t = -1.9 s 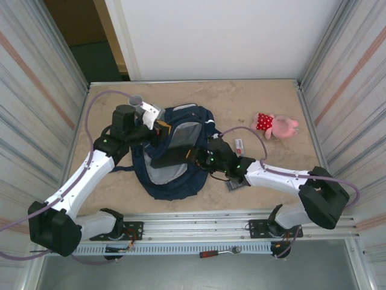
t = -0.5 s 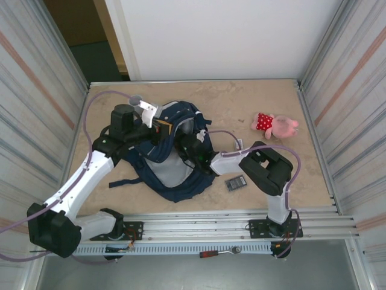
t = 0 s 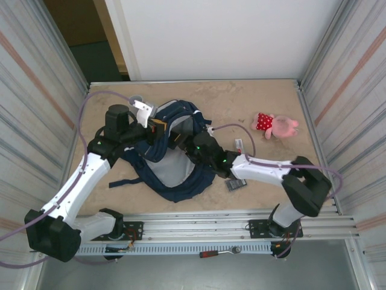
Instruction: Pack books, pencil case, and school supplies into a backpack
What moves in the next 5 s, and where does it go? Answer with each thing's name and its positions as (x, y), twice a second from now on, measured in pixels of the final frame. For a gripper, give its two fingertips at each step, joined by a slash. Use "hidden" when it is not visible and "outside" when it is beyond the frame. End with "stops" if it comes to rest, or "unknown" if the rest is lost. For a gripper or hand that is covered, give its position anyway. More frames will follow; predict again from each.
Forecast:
slim clear case with red label: (241, 150) (241, 150) (241, 150) (242, 150) (234, 141) (200, 146) hidden hidden hidden hidden hidden
robot's left gripper: (165, 124)/(166, 124) (165, 127)/(165, 128) (165, 128)/(165, 128) (165, 128)/(165, 128) (165, 128)/(165, 128) (165, 128)/(165, 128) (165, 127)/(166, 127) (174, 144)/(175, 145) (189, 175)/(190, 180) (160, 138)/(171, 147) (137, 152)/(150, 151)
robot's right gripper: (178, 139)/(185, 147) (224, 144)/(237, 149) (237, 160)/(253, 160) (236, 155)/(247, 154) (237, 147)/(245, 148) (192, 153)/(199, 155) (168, 154)/(179, 160) (200, 147)/(211, 151) (222, 150)/(234, 152) (184, 174)/(195, 159) (177, 198)/(177, 187)

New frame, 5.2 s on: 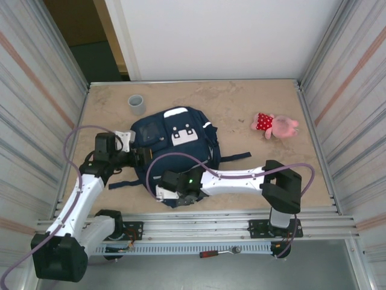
navy blue backpack: (176, 155) (180, 146) stops
robot's left gripper: (137, 153)/(150, 153) (142, 150)/(150, 158) (144, 157)/(148, 167) (150, 155)/(152, 163) (152, 158)/(152, 158) (152, 156)/(153, 160) (153, 157)/(153, 157) (152, 155)/(152, 155) (152, 159)/(152, 159) (154, 159)/(154, 159) (155, 159)/(155, 159)
robot's right gripper: (179, 191)/(179, 191) (196, 168)/(196, 168) (198, 170)/(198, 170) (197, 171)/(197, 171) (198, 170)/(198, 170) (198, 167)/(198, 166) (198, 166)/(198, 166) (195, 172)/(199, 164) (198, 162)/(208, 164) (195, 162)/(202, 170) (196, 162)/(196, 163)

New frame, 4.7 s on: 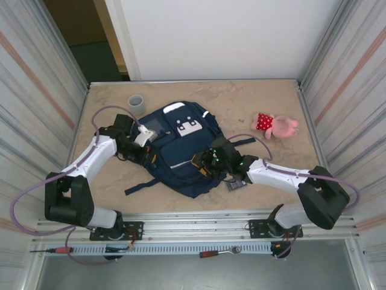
robot's left gripper: (154, 159)/(154, 159) (159, 161)/(159, 161) (173, 173)/(175, 175) (183, 168)/(188, 179) (169, 154)/(173, 173) (180, 154)/(181, 165) (179, 164)/(180, 165) (178, 162)/(178, 163) (182, 163)/(183, 163) (183, 163)/(183, 163) (185, 162)/(186, 162)
robot's right gripper: (193, 161)/(198, 167) (199, 155)/(199, 155) (198, 149)/(198, 149) (197, 144)/(197, 144) (195, 138)/(195, 138) (198, 138)/(199, 138) (209, 144)/(215, 146) (194, 175)/(202, 172) (193, 165)/(202, 164) (193, 162)/(201, 161) (199, 160)/(204, 160)

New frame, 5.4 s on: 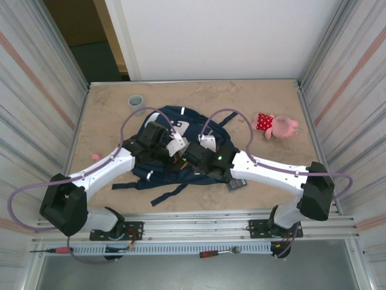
navy blue backpack: (183, 147) (182, 147) (182, 148) (180, 148) (178, 146) (178, 145) (178, 145) (176, 146) (174, 150) (177, 153) (179, 152)
robot's left gripper: (186, 162)/(186, 162) (183, 163)/(183, 163) (182, 164)/(182, 164) (181, 163)/(181, 163) (166, 153)/(171, 159) (152, 162)/(162, 159) (165, 173)/(171, 163) (172, 165)/(173, 164) (153, 166)/(154, 166) (146, 160)/(146, 159) (147, 169)/(153, 161)
robot's right gripper: (202, 161)/(203, 161) (212, 160)/(212, 160) (209, 165)/(211, 165) (211, 166)/(211, 166) (195, 174)/(195, 174) (183, 176)/(183, 176) (183, 177)/(183, 177) (186, 176)/(186, 176) (197, 172)/(197, 172) (181, 184)/(181, 184) (178, 184)/(178, 184)

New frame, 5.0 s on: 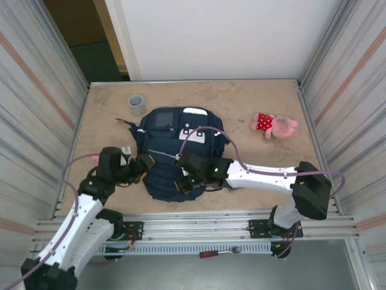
robot's left gripper: (147, 169)/(153, 162) (162, 176)/(165, 172) (155, 169)/(155, 169) (150, 168)/(156, 162) (165, 158)/(173, 168) (181, 161)/(184, 173) (192, 164)/(192, 165) (193, 164)/(193, 165) (191, 164)/(191, 164) (183, 161)/(186, 169) (189, 165)/(189, 165)
robot's right gripper: (178, 184)/(178, 184) (178, 183)/(178, 183) (197, 171)/(197, 171) (203, 167)/(203, 167) (202, 171)/(202, 171) (201, 163)/(201, 163) (201, 163)/(201, 163) (206, 162)/(206, 162) (200, 164)/(200, 164) (203, 163)/(203, 163) (205, 161)/(205, 161)

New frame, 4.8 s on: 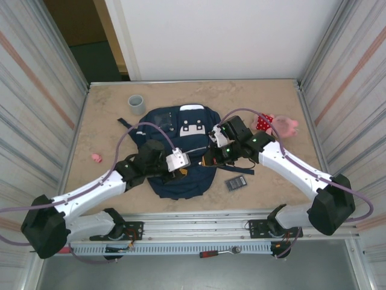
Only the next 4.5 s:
robot's left gripper: (183, 162)/(186, 170) (187, 165)/(187, 165) (184, 161)/(187, 176) (198, 164)/(198, 168) (193, 168)/(193, 168) (193, 168)/(193, 170) (170, 154)/(175, 171) (171, 164)/(173, 179) (169, 164)/(169, 165) (170, 164)/(171, 165)
robot's right gripper: (203, 162)/(203, 162) (217, 155)/(217, 155) (214, 159)/(214, 159) (214, 159)/(214, 159) (219, 151)/(219, 151) (218, 145)/(218, 145) (223, 136)/(230, 137) (222, 146)/(230, 146) (223, 151)/(234, 147) (209, 162)/(216, 154)

